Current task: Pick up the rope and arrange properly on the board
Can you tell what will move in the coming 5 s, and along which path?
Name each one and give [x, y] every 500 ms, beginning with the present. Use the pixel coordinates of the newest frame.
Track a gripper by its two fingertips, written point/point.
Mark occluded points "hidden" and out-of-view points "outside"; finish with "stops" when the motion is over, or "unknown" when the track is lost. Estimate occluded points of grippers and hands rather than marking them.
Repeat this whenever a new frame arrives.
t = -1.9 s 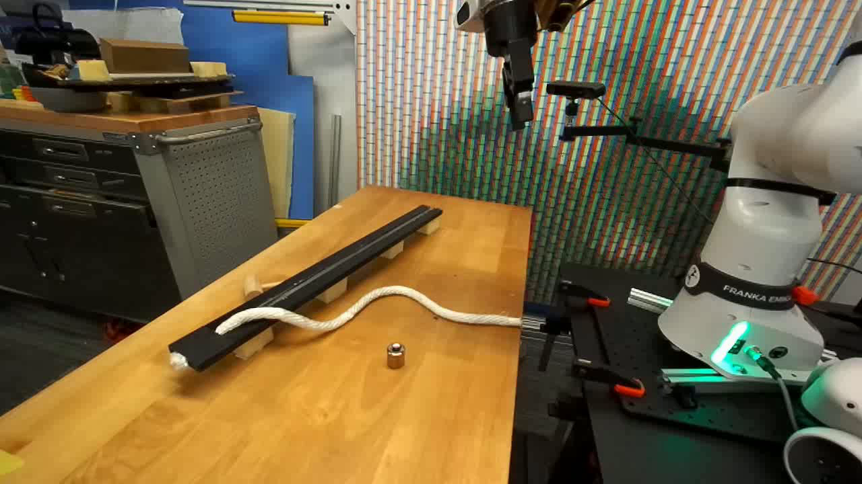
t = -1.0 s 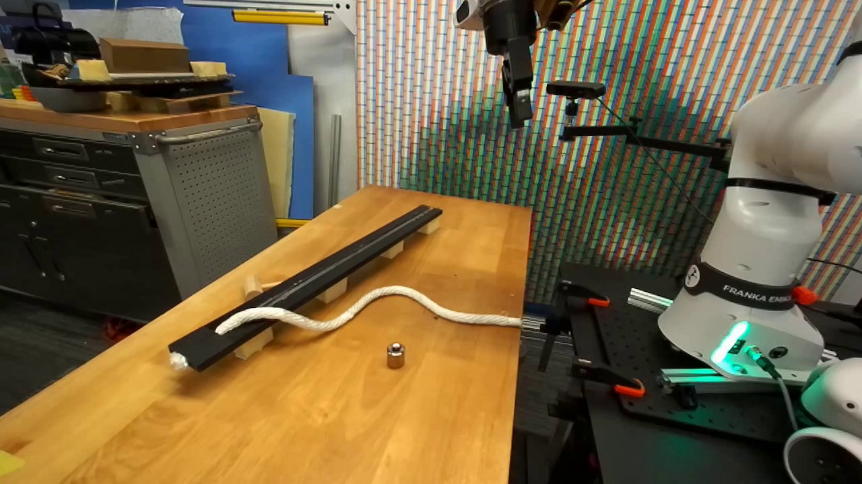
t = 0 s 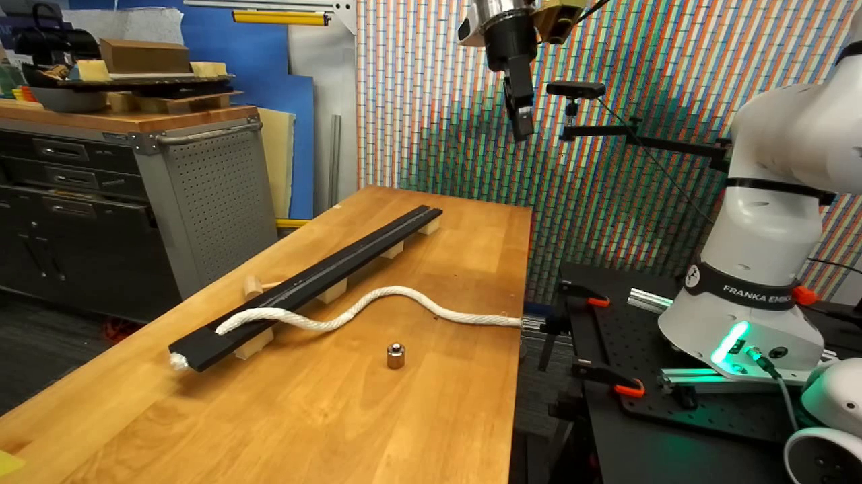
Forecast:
gripper: [521, 141]/[527, 137] [499, 162]/[494, 166] [506, 183]/[504, 196] [481, 186]/[477, 203] [480, 190]/[476, 207] [483, 209]/[480, 228] [489, 254]/[490, 278] [500, 291]/[503, 318] [499, 312]/[501, 338] [490, 319]/[492, 330] [489, 315]/[491, 319]

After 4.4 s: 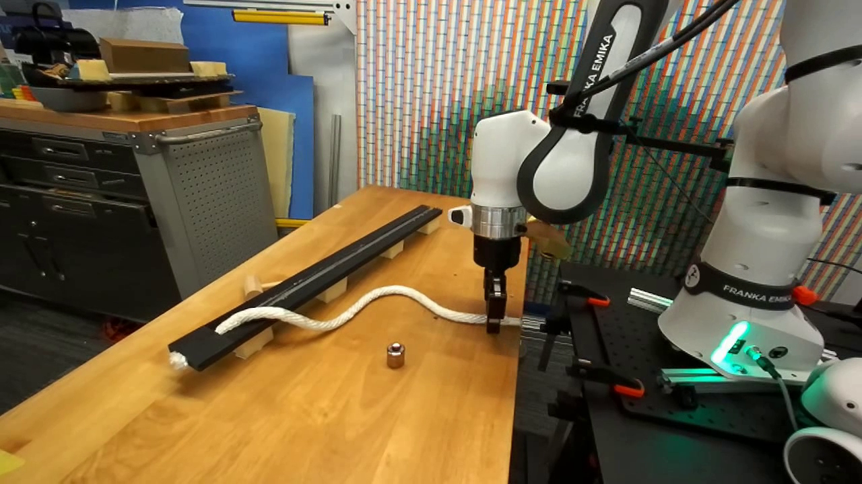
white rope: [364, 302] [361, 301] [359, 300] [353, 297] [342, 291] [336, 286] [330, 280] stops
gripper: [491, 320]/[493, 333] [489, 317]/[490, 321] [495, 301]/[498, 304] [464, 253]/[466, 256] [434, 223]/[436, 226] [430, 202]/[431, 205] [432, 196]/[433, 199] [434, 222]/[435, 225] [426, 213]/[428, 215] stops

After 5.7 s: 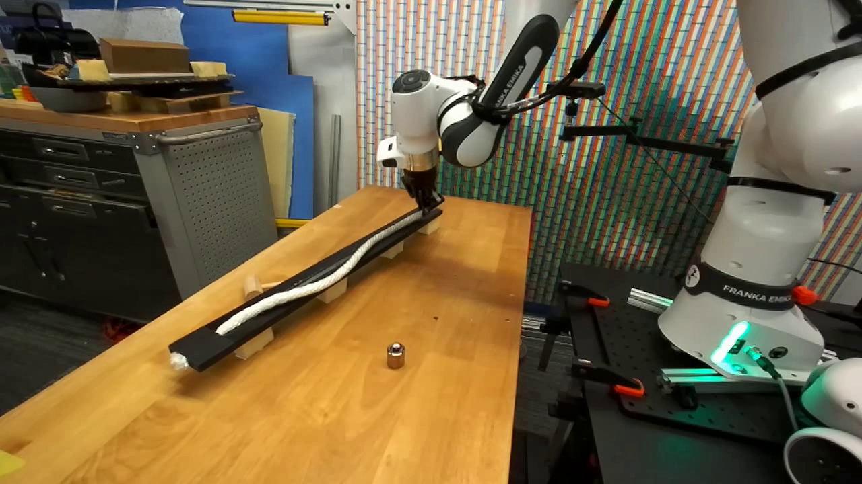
white rope: [325, 278] [321, 271] [321, 267] [324, 264] [334, 260] stops
long black board: [311, 281] [311, 281] [313, 279] [316, 276] [324, 272] stops
gripper: [423, 212]/[425, 214] [415, 210]/[418, 212] [410, 207]/[413, 209] [416, 206]/[419, 207] [427, 204]/[430, 206] [429, 205]/[431, 207] [426, 202]/[437, 208] [424, 193]/[446, 208] [426, 193]/[443, 207] [433, 195]/[439, 200] [440, 195]/[442, 196]

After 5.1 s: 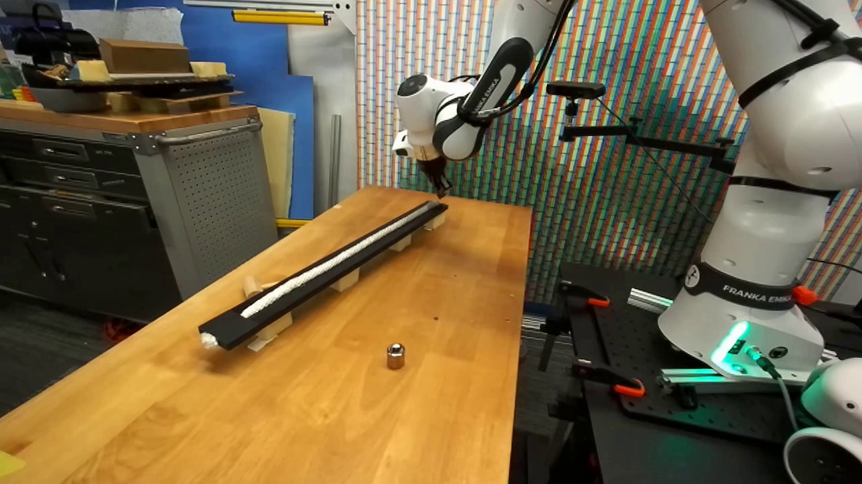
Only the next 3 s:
gripper: [440, 195]/[441, 196] [438, 192]/[439, 192] [426, 179]/[434, 191] [416, 165]/[431, 185] [439, 179]/[457, 193] [458, 184]/[478, 193] [459, 185]/[478, 193]

